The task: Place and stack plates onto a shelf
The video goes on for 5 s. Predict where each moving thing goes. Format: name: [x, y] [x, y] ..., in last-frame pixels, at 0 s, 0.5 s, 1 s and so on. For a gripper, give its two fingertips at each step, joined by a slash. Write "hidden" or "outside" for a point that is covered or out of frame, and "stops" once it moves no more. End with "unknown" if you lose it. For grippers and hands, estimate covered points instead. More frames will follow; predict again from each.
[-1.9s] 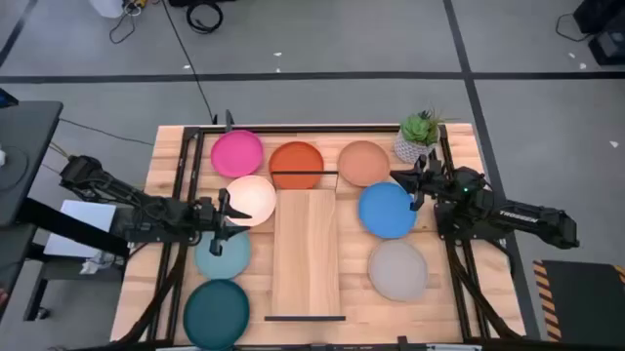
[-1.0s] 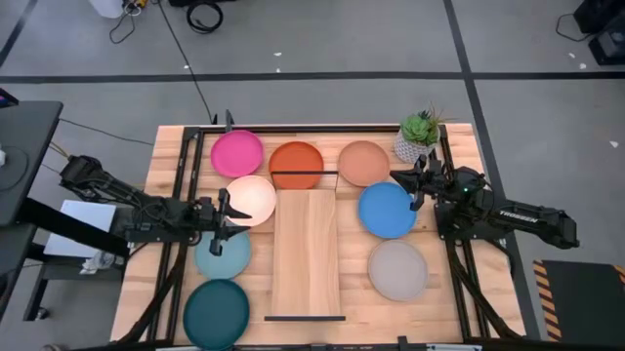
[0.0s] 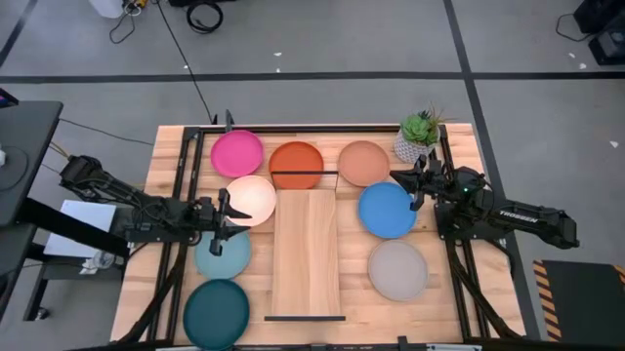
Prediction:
blue plate: [388, 210] [388, 210] [388, 210] [388, 210] [388, 210] [387, 209] [385, 208] [378, 208] [353, 217] [328, 225] [317, 220]
robot's left gripper: [252, 217]/[251, 227] [251, 215]/[249, 225] [250, 220]/[248, 230] [249, 202]/[249, 211] [246, 192]/[248, 200] [245, 191]/[248, 199] [246, 192]/[249, 200] [251, 214]/[250, 224] [251, 209]/[251, 217] stops
robot's right gripper: [390, 172]/[390, 172] [390, 172]/[390, 171] [394, 163]/[394, 162] [380, 173]/[381, 172] [370, 203]/[372, 197] [366, 234]/[368, 225] [373, 234]/[375, 228] [375, 233]/[375, 232] [358, 246]/[358, 245] [334, 253]/[334, 252] [318, 243]/[318, 243]

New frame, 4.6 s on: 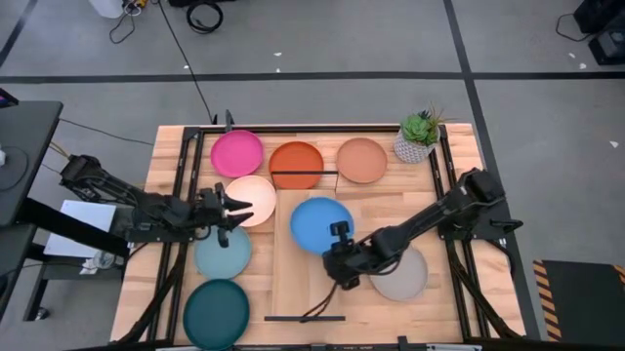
blue plate: [321, 225] [316, 218] [310, 211] stops
peach plate: [362, 160] [362, 160] [362, 160] [362, 160] [362, 160] [362, 160] [364, 160] [361, 158] [340, 176] [314, 251] [308, 271]
robot's right gripper: [328, 253]/[328, 252] [317, 237]/[317, 236] [317, 242]/[315, 234] [343, 229]/[343, 218] [363, 206]/[365, 196] [362, 184]/[363, 175] [364, 185]/[364, 179] [361, 172]/[361, 172] [340, 214]/[340, 213] [329, 291]/[329, 290] [326, 299]/[324, 296]

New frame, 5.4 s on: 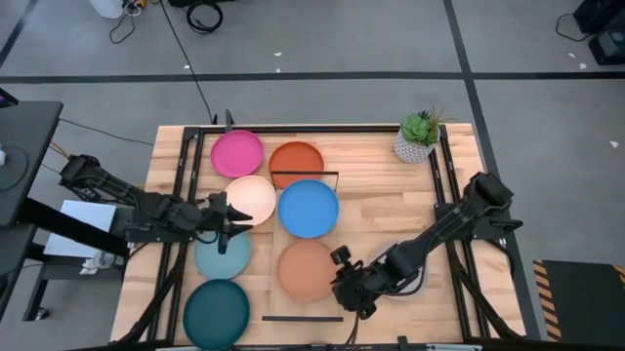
robot's left gripper: [253, 219]/[253, 227] [251, 219]/[254, 227] [254, 222]/[256, 230] [257, 224]/[259, 232] [259, 225]/[261, 233] [260, 225]/[262, 233] [261, 225]/[264, 233] [264, 222]/[266, 229] [256, 218]/[257, 226] [255, 223]/[255, 224] [250, 221]/[250, 222]
robot's right gripper: [334, 288]/[331, 284] [356, 251]/[355, 246] [360, 242]/[359, 237] [371, 216]/[371, 211] [371, 213]/[371, 208] [367, 216]/[367, 211] [367, 217]/[367, 212] [364, 223]/[364, 218] stops

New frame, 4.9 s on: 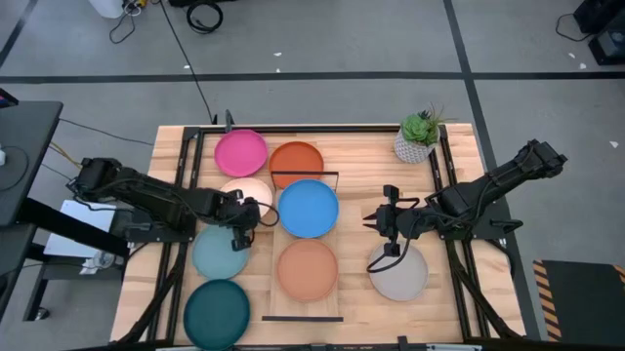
cream plate: [245, 203] [242, 184] [260, 201] [282, 245] [298, 264] [309, 270] stops
light teal plate: [220, 252] [220, 252] [220, 252] [221, 251] [222, 251] [222, 251] [222, 251] [222, 251] [222, 247] [236, 233] [288, 249]
robot's left gripper: [250, 224]/[250, 224] [247, 213]/[247, 214] [254, 225]/[254, 226] [266, 279]/[265, 280] [274, 287]/[273, 288] [287, 284]/[284, 286] [273, 280]/[266, 290] [246, 255]/[249, 264] [241, 257]/[244, 265] [234, 251]/[234, 252] [269, 272]/[269, 273]

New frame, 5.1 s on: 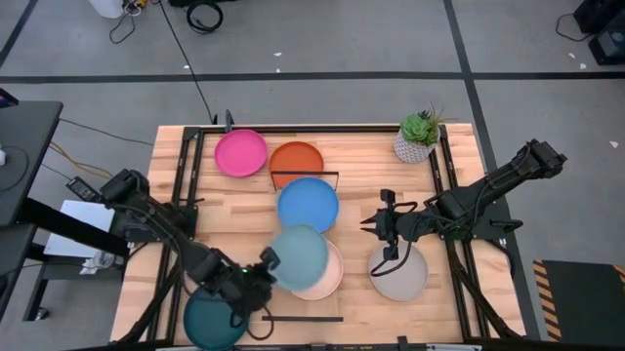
light teal plate: [297, 257] [305, 262] [311, 266] stops
dark teal plate: [216, 314] [216, 314] [216, 314] [216, 314] [216, 314] [216, 314] [211, 302] [245, 233] [270, 222] [295, 211] [307, 206]
robot's left gripper: [276, 279]/[275, 280] [282, 281]/[279, 285] [262, 286]/[256, 297] [241, 273]/[239, 283] [235, 275]/[233, 284] [231, 279]/[229, 287] [222, 269]/[222, 270] [224, 210]/[224, 211] [258, 197]/[258, 198] [274, 197]/[275, 198] [280, 194]/[283, 196]
robot's right gripper: [361, 228]/[361, 224] [361, 229]/[361, 224] [361, 229]/[361, 224] [348, 246]/[347, 241] [342, 255]/[341, 250] stops

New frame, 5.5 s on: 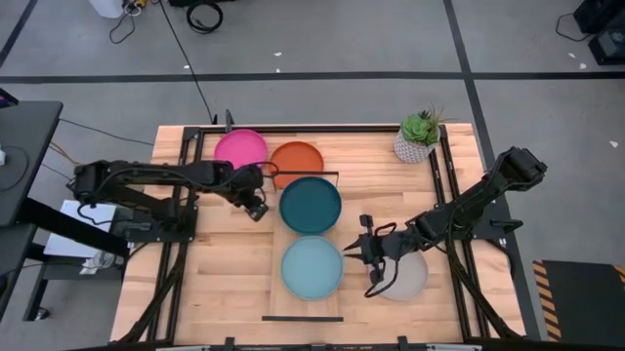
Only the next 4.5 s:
magenta plate: [241, 153] [241, 153] [241, 153] [241, 153] [241, 152] [240, 156] [258, 162] [276, 167] [294, 181] [307, 216]
robot's left gripper: [255, 201]/[260, 206] [223, 179]/[228, 187] [230, 179]/[234, 187] [244, 170]/[249, 177] [242, 171]/[246, 177] [239, 174]/[242, 181] [235, 183]/[235, 183] [250, 157]/[250, 158] [276, 221]/[276, 222] [287, 239]/[286, 240]
robot's right gripper: [344, 254]/[343, 250] [344, 218]/[345, 214] [337, 216]/[337, 212] [340, 221]/[340, 217] [342, 226]/[342, 221] [341, 226]/[341, 222] [341, 227]/[342, 222] [341, 227]/[341, 223] [351, 223]/[351, 219] [356, 227]/[356, 222]

